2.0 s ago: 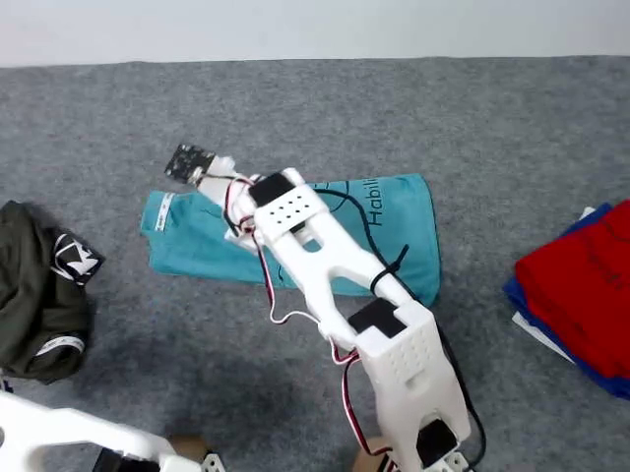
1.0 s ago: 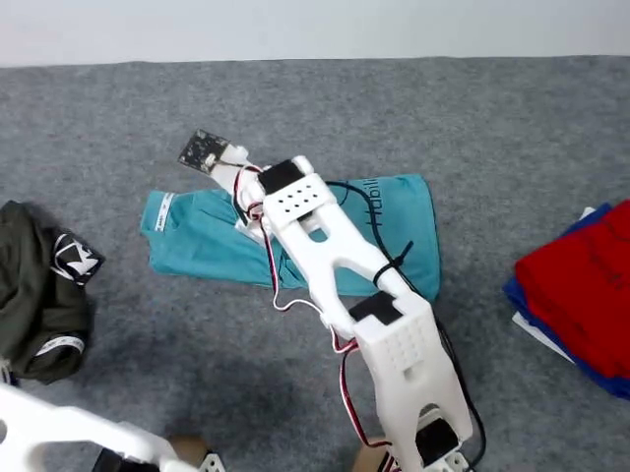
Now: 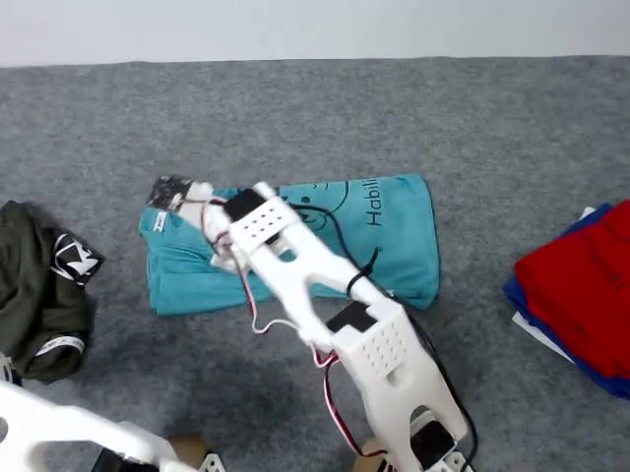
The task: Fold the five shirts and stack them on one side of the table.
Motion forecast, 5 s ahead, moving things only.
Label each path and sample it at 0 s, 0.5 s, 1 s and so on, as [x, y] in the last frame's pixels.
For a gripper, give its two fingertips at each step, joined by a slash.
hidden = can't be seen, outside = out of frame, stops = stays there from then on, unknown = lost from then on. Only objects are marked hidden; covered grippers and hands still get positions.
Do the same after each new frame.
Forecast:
right gripper: [244, 268]/[252, 262] [274, 253]/[282, 246] [260, 269]/[268, 263] [254, 276]/[261, 269] [266, 261]/[274, 254] [274, 251]/[282, 244] [255, 252]/[262, 245] [225, 253]/[231, 245] [195, 244]/[200, 236] [174, 263]/[178, 254] [181, 242]/[187, 233]

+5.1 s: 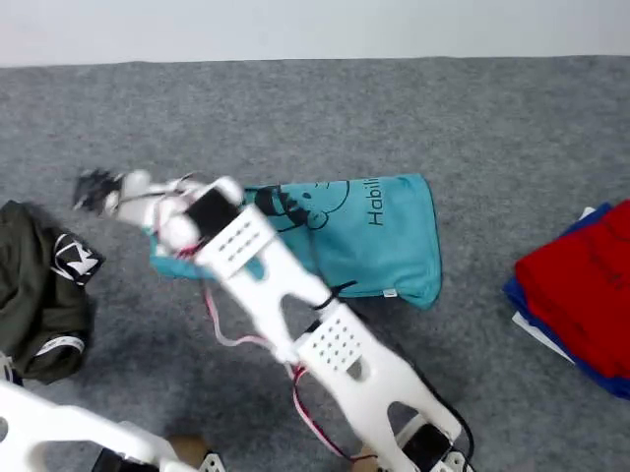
left gripper: outside outside outside outside [22, 359]/[33, 359] [31, 354]/[43, 354] [31, 354]/[43, 354] [31, 354]/[43, 354] [33, 356]/[45, 356] [38, 360]/[50, 360] [41, 362]/[53, 362]
right gripper: [184, 235]/[190, 226] [293, 167]/[302, 161] [356, 185]/[371, 180] [381, 246]/[409, 237] [420, 306]/[446, 291] [418, 285]/[441, 275] [426, 260]/[442, 254] [433, 232]/[449, 230] [431, 217]/[454, 215] [417, 231]/[442, 226] [401, 235]/[423, 229]

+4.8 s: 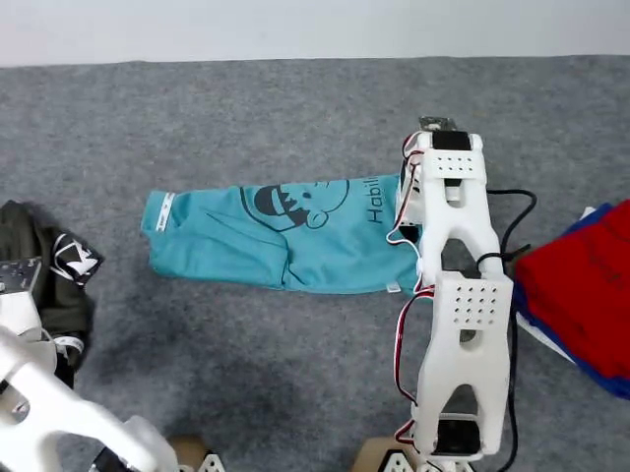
teal printed T-shirt: [299, 235] [296, 236] [292, 236] [296, 236] [296, 235] [294, 233] [269, 233] [238, 233] [226, 232] [223, 231] [231, 229]
right gripper: [409, 240]/[434, 233] [388, 229]/[407, 223] [367, 217]/[380, 212] [382, 227]/[403, 221] [387, 231]/[403, 225] [392, 218]/[404, 214] [328, 211]/[339, 207] [233, 218]/[241, 211] [198, 215]/[205, 208] [194, 206]/[202, 200] [227, 187]/[235, 180]

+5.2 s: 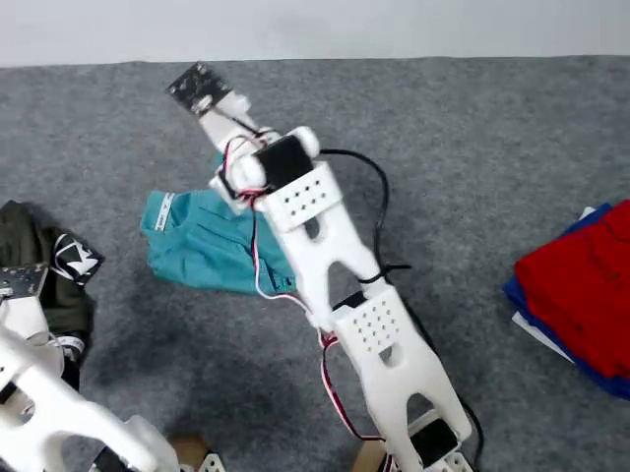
teal printed T-shirt: [233, 227] [238, 223] [229, 227] [220, 231] [220, 234] [222, 236] [221, 237] [220, 240] [218, 243] stops
left gripper: [47, 365]/[59, 365] [43, 363]/[55, 363] [43, 363]/[55, 363] [43, 363]/[55, 363] [43, 363]/[55, 363] [43, 363]/[55, 363] [43, 363]/[55, 363] [45, 357]/[57, 357] [49, 341]/[61, 341] [25, 337]/[37, 337] [23, 338]/[34, 338]
right gripper: [237, 179]/[245, 172] [257, 178]/[265, 171] [222, 195]/[230, 188] [187, 211]/[195, 205] [180, 208]/[198, 194] [256, 197]/[270, 187] [237, 229]/[244, 221] [193, 253]/[198, 244] [217, 224]/[222, 215] [243, 214]/[249, 205] [234, 220]/[240, 211]

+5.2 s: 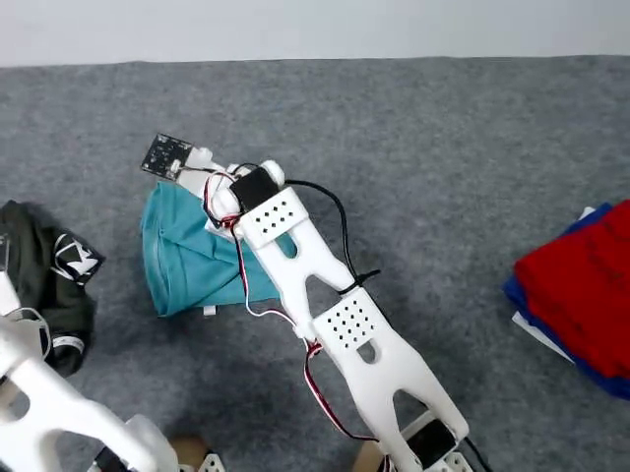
left gripper: [22, 338]/[33, 338] [22, 338]/[33, 338] [22, 338]/[33, 338] [22, 338]/[33, 338] [18, 335]/[30, 335] [10, 328]/[22, 328] [35, 265]/[47, 265] [41, 253]/[53, 253] [35, 260]/[46, 259] [26, 269]/[38, 268] [18, 278]/[30, 276]
right gripper: [230, 222]/[236, 213] [222, 231]/[228, 222] [191, 249]/[196, 240] [167, 269]/[171, 259] [200, 259]/[205, 250] [274, 225]/[281, 217] [281, 215]/[288, 207] [275, 205]/[282, 197] [251, 219]/[258, 211] [224, 240]/[230, 231] [196, 261]/[202, 252]

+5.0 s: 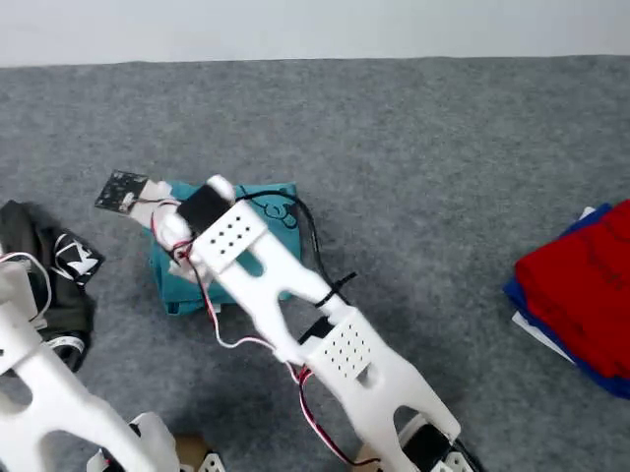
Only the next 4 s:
teal printed T-shirt: [223, 245] [220, 247] [220, 248] [220, 248] [221, 248] [222, 248] [222, 248] [281, 218] [330, 198]
right gripper: [196, 261]/[202, 252] [182, 287]/[188, 278] [195, 248]/[202, 239] [226, 212]/[242, 206] [235, 206]/[260, 202] [243, 213]/[262, 211] [251, 219]/[263, 219] [316, 184]/[328, 182] [357, 174]/[365, 166]

